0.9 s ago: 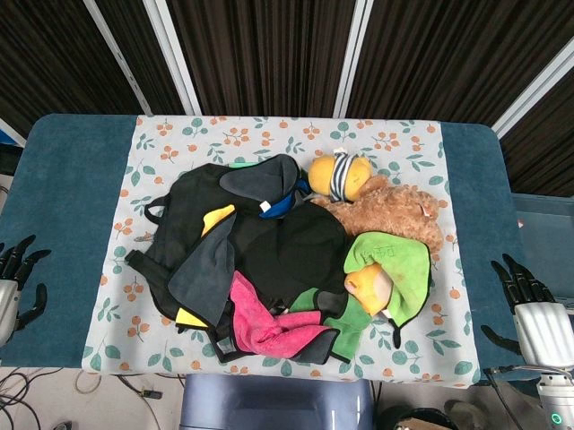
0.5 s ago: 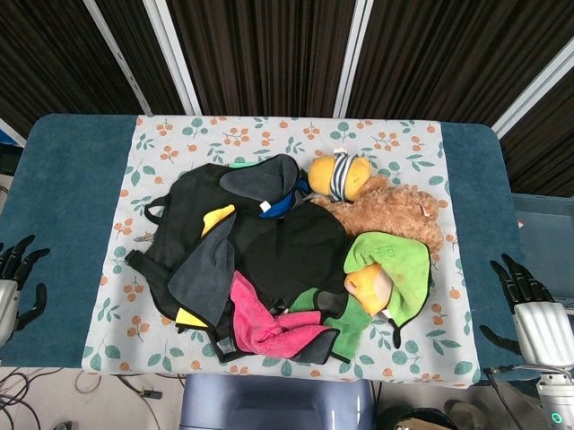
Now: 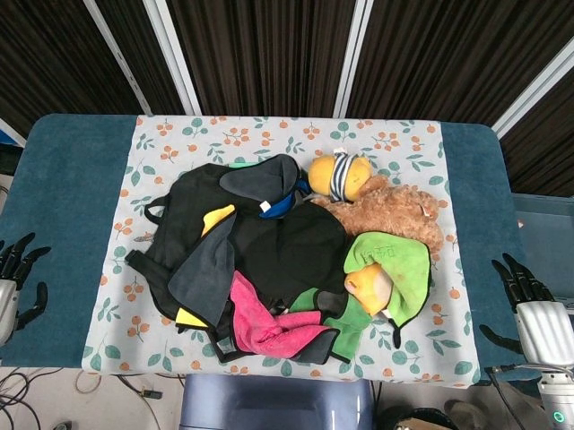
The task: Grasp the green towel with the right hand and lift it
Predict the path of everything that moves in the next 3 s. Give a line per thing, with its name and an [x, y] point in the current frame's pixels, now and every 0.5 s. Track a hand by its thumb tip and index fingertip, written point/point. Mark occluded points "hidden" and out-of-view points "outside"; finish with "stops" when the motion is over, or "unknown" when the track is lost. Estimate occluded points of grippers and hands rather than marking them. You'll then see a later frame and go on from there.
right hand: [480, 326]/[492, 261] [457, 320]/[466, 253] [421, 316]/[428, 248] [398, 307]/[400, 246] [387, 291]/[389, 239] [387, 281]/[389, 248] [393, 277]/[395, 255]

